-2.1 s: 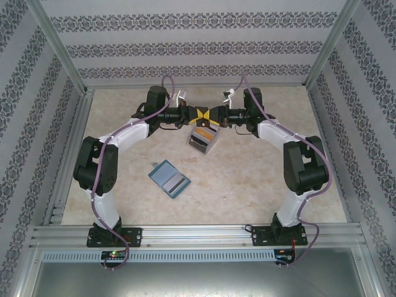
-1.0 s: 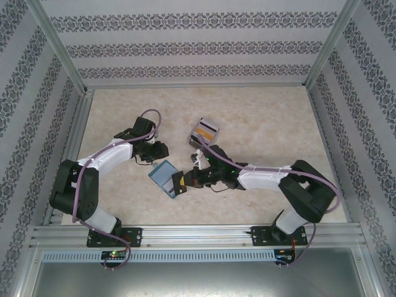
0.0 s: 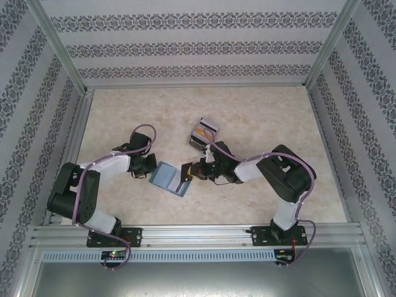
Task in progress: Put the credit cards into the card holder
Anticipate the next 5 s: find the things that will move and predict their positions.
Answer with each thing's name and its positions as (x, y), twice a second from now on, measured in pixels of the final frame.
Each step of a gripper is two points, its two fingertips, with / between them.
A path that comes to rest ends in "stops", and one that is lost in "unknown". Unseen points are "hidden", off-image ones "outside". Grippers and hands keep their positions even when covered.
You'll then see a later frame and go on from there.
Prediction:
blue card holder: (170, 179) (173, 180) (177, 179) (177, 179) (177, 179) (177, 180) (180, 182) stops
black credit card: (186, 173) (184, 177) (186, 177) (184, 177) (182, 178) (180, 177) (180, 179) stops
robot's left gripper: (153, 170)/(154, 169) (156, 171)/(156, 171) (158, 173)/(158, 172) (158, 173)/(158, 173) (158, 173)/(158, 173) (158, 173)/(159, 173) (161, 176)/(161, 176) stops
robot's right gripper: (189, 173)/(189, 173) (185, 178)/(186, 178) (188, 177)/(188, 178) (187, 178)/(187, 178) (185, 180)/(185, 180) (183, 178)/(183, 178) (179, 180)/(181, 181) (184, 179)/(193, 182) (189, 178)/(190, 178) (185, 181)/(186, 182) (182, 182)/(184, 182)

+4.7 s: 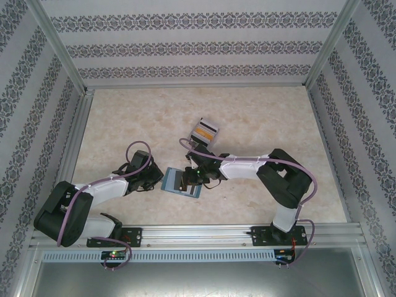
black credit card: (181, 181) (179, 181) (176, 181) (175, 181) (175, 181) (175, 181) (174, 180) (172, 180) stops
robot's left gripper: (161, 177)/(162, 177) (161, 177)/(162, 177) (161, 177)/(162, 176) (161, 177)/(162, 176) (160, 182)/(160, 181) (159, 180)/(159, 179) (159, 178)/(160, 178) (159, 180)/(159, 179) (156, 184)/(156, 183) (145, 177)/(151, 172) (154, 181)/(160, 176)
robot's right gripper: (185, 182)/(186, 182) (179, 183)/(181, 183) (179, 180)/(181, 180) (181, 185)/(183, 185) (180, 181)/(182, 181) (180, 179)/(184, 179) (178, 185)/(182, 184) (169, 182)/(176, 183) (166, 182)/(175, 183) stops

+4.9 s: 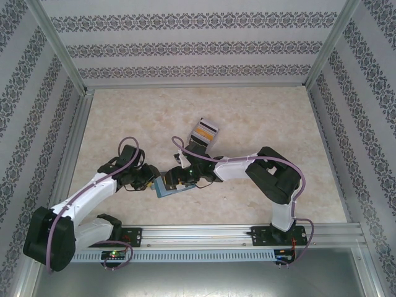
blue card holder: (174, 182) (173, 182) (172, 182) (168, 181) (163, 180) (163, 180) (164, 180) (165, 181) stops
black credit card: (169, 181) (169, 180) (169, 179) (165, 176) (162, 174) (168, 177) (171, 177) (173, 179) stops
robot's left gripper: (153, 181)/(159, 176) (158, 179)/(164, 173) (163, 174)/(163, 174) (159, 172)/(160, 172) (160, 171)/(164, 169) (165, 168)/(172, 165) (156, 164)/(164, 162) (157, 170)/(164, 168) (169, 168)/(176, 166) (182, 152)/(189, 149) (188, 148)/(194, 145)
robot's right gripper: (166, 182)/(175, 183) (166, 182)/(175, 183) (165, 182)/(174, 183) (183, 176)/(192, 177) (184, 177)/(191, 178) (185, 176)/(192, 177) (199, 159)/(207, 160) (221, 143)/(229, 145) (220, 139)/(229, 141) (213, 124)/(222, 124) (209, 123)/(218, 123)

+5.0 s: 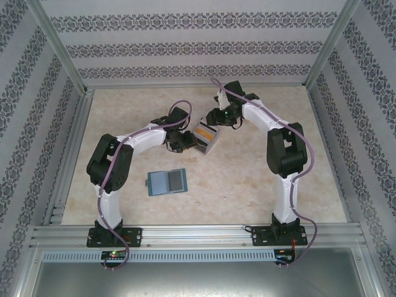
white credit card with black stripe: (209, 126) (209, 126) (209, 126) (210, 126) (210, 126) (210, 126) (210, 125) (210, 125) (211, 123) (212, 118) (214, 113)
robot's left gripper: (188, 148)/(195, 145) (191, 148)/(197, 145) (191, 147)/(198, 144) (193, 146)/(199, 143) (193, 146)/(200, 144) (193, 146)/(200, 144) (193, 146)/(200, 144) (193, 146)/(200, 143) (193, 146)/(200, 143) (193, 146)/(200, 143) (193, 136)/(200, 133)
robot's right gripper: (208, 123)/(217, 124) (204, 124)/(213, 124) (210, 119)/(219, 120) (206, 124)/(214, 124) (205, 123)/(213, 123) (204, 122)/(212, 122) (207, 122)/(212, 122) (209, 122)/(213, 121) (213, 122)/(213, 122) (215, 118)/(215, 117) (218, 112)/(218, 112)

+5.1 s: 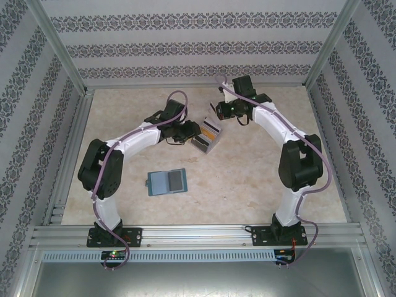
white credit card with black stripe: (214, 112) (206, 116) (202, 117) (201, 116) (202, 116) (204, 118) (205, 121) (205, 125) (200, 138) (189, 165) (182, 177)
robot's left gripper: (193, 136)/(199, 133) (194, 126)/(199, 122) (194, 124)/(199, 119) (197, 121)/(199, 118) (198, 118)/(198, 118) (200, 120)/(200, 120) (202, 121)/(202, 121) (199, 124)/(201, 122) (180, 135)/(185, 131) (154, 165)/(161, 162) (144, 178)/(149, 175)
robot's right gripper: (218, 112)/(218, 112) (212, 117)/(212, 117) (208, 115)/(208, 115) (207, 117)/(207, 117) (209, 119)/(209, 119) (213, 120)/(215, 123) (209, 122)/(210, 125) (209, 123)/(209, 123) (205, 139)/(205, 139) (190, 172)/(190, 172) (183, 182)/(183, 182)

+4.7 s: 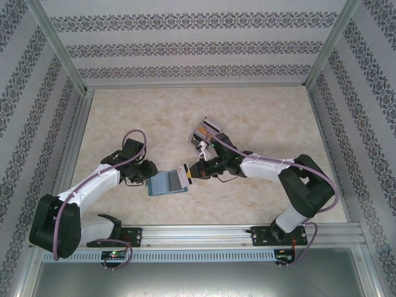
white credit card with black stripe: (184, 176) (180, 177) (176, 179) (173, 180) (171, 181) (169, 182) (169, 181) (169, 181) (168, 181) stops
robot's left gripper: (148, 175)/(155, 172) (144, 182)/(148, 180) (146, 182)/(146, 182) stops
robot's right gripper: (188, 176)/(188, 176) (182, 182)/(182, 182) (176, 181)/(177, 181) (174, 180)/(175, 180) (173, 180)/(174, 180) (170, 184)/(171, 184) (170, 182)/(171, 182) (172, 180)/(176, 180) (175, 177)/(178, 177) (172, 180)/(174, 180) (168, 180)/(170, 180)

